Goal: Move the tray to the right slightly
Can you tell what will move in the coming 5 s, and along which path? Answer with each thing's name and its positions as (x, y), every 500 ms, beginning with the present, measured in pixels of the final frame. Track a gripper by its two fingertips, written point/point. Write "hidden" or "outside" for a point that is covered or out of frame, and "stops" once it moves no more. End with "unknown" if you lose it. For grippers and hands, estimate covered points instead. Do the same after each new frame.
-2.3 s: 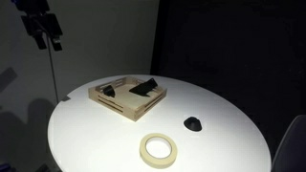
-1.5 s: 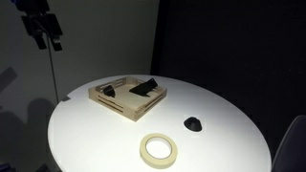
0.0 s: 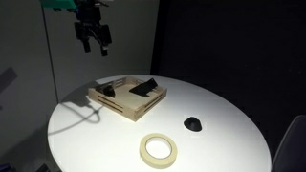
gripper: (104, 56)/(89, 52) (120, 66)/(103, 62) (126, 74)/(110, 68) (130, 83)/(115, 75) (136, 89)/(121, 80) (134, 89)/(119, 80) (144, 88)/(128, 80) (157, 94)/(139, 87) (161, 107)/(142, 99) (158, 110)/(140, 102) (155, 110)/(137, 103)

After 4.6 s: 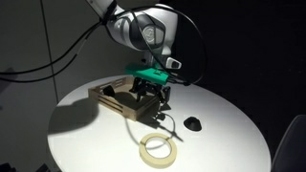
wooden tray: (128, 96) (128, 96) (129, 96) (131, 97) (136, 97) (142, 97) (149, 98) (155, 99) stops
small black plastic piece: (109, 91) (109, 91) (110, 91) (112, 91) (117, 90) (123, 90) (130, 91) (135, 92) stops
flat black plastic bracket: (144, 88) (144, 88) (144, 88) (145, 89) (151, 90) (158, 91) (166, 93) (172, 95) stops
gripper: (157, 109)/(139, 102) (154, 111)/(138, 104) (148, 111)/(144, 109) (147, 110)/(145, 109) (148, 110)/(146, 109) (149, 110)/(147, 109) (152, 113)/(150, 111) (155, 115)/(153, 113) (156, 116)/(153, 113) (160, 115)/(151, 105) (160, 102)/(149, 93)

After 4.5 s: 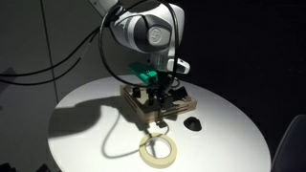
gripper: (160, 115)/(151, 106) (160, 103)/(149, 93) (151, 94)/(140, 86) (135, 81)/(125, 75) (123, 70)/(112, 65) (109, 62)/(98, 58) (102, 58)/(90, 54) (98, 57)/(85, 53) stops

